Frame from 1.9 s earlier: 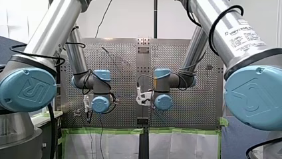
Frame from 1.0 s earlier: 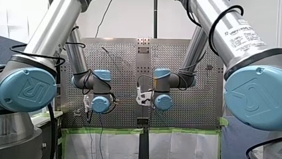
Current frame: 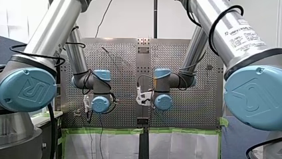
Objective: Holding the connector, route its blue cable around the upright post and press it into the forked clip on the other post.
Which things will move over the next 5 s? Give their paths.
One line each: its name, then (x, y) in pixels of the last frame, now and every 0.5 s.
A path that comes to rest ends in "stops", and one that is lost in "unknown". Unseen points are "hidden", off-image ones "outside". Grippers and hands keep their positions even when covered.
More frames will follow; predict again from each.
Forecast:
robot's left gripper: (111, 97) (111, 97) (111, 97) (111, 97) (111, 97) (111, 97) (111, 97) (112, 103) (112, 103) (112, 103) (118, 96)
robot's right gripper: (151, 94) (151, 94) (151, 94) (151, 94) (151, 94) (151, 94) (151, 94) (151, 94) (149, 96) (148, 112) (153, 110)

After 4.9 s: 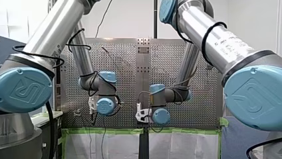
blue cable with connector: (105, 128) (110, 119) (106, 113) (104, 107) (105, 99) (102, 92) (96, 86) (91, 82) (87, 83) (83, 87) (81, 90)
robot's left gripper: (116, 99) (118, 84) (112, 81) (109, 78) (108, 68) (104, 54) (100, 43) (95, 34) (91, 37) (84, 46) (88, 52)
robot's right gripper: (152, 114) (153, 101) (152, 85) (147, 68) (144, 49) (143, 41) (143, 40) (140, 38) (138, 38) (136, 45) (136, 49)

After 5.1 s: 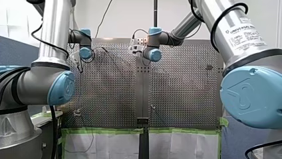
blue cable with connector: (81, 91) (82, 91) (85, 92) (89, 90) (94, 89) (97, 89) (100, 90) (102, 90) (104, 91) (106, 92) (106, 91)
robot's left gripper: (89, 54) (93, 55) (95, 61) (95, 63) (95, 65) stops
robot's right gripper: (136, 49) (137, 54) (137, 67) (136, 84) (138, 94) (141, 105) (145, 118) (152, 128) (159, 137) (163, 149) (162, 145)

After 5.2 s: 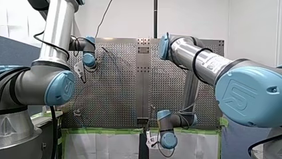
blue cable with connector: (107, 91) (107, 90) (107, 89) (107, 89) (107, 88) (107, 88) (107, 87) (108, 86) (109, 85) stops
robot's left gripper: (93, 66) (93, 66) (93, 66) (93, 66) (92, 66) (87, 68) (83, 61) (85, 53) (93, 47) (99, 47) (110, 45)
robot's right gripper: (162, 141) (164, 133) (164, 121) (167, 109) (168, 107) (169, 109) (169, 110) (171, 111) (175, 115) stops

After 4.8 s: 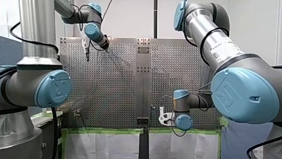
robot's left gripper: (107, 46) (115, 46) (113, 53) (111, 55) (113, 55) (112, 56) (113, 56) (110, 55) (111, 51) (110, 46) (110, 42)

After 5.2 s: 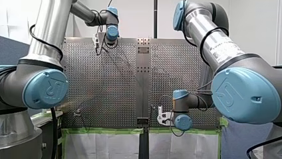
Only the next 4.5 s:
robot's left gripper: (110, 42) (111, 43) (111, 47) (113, 55) (114, 60) (115, 67) (117, 74) (116, 78) (119, 89) (123, 96)

